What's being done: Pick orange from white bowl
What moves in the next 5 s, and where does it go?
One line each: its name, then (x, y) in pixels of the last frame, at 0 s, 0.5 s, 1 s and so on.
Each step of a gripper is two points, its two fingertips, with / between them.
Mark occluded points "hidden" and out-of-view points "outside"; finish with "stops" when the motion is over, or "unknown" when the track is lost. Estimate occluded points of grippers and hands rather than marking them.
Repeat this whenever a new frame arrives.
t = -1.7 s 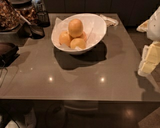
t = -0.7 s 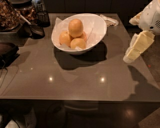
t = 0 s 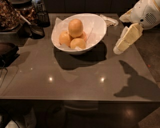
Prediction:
robot gripper: (116, 52)/(120, 19) (108, 48)/(114, 18) (101, 43)/(107, 18) (96, 40)/(101, 18) (88, 39)/(94, 17) (82, 38)/(89, 16) (82, 38)/(89, 16) (75, 34)/(83, 11) (73, 33)/(82, 11) (72, 33)/(81, 12) (72, 34)/(80, 13)

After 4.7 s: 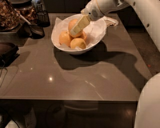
robot gripper: (72, 33)/(81, 12) (71, 34)/(80, 14) (71, 35)/(79, 15) (70, 35)/(77, 17) (68, 33)/(74, 20) (69, 33)/(74, 20) (71, 32)/(76, 19) (70, 32)/(76, 18) (68, 30)/(74, 17) (68, 31)/(72, 16) (66, 32)/(72, 17)

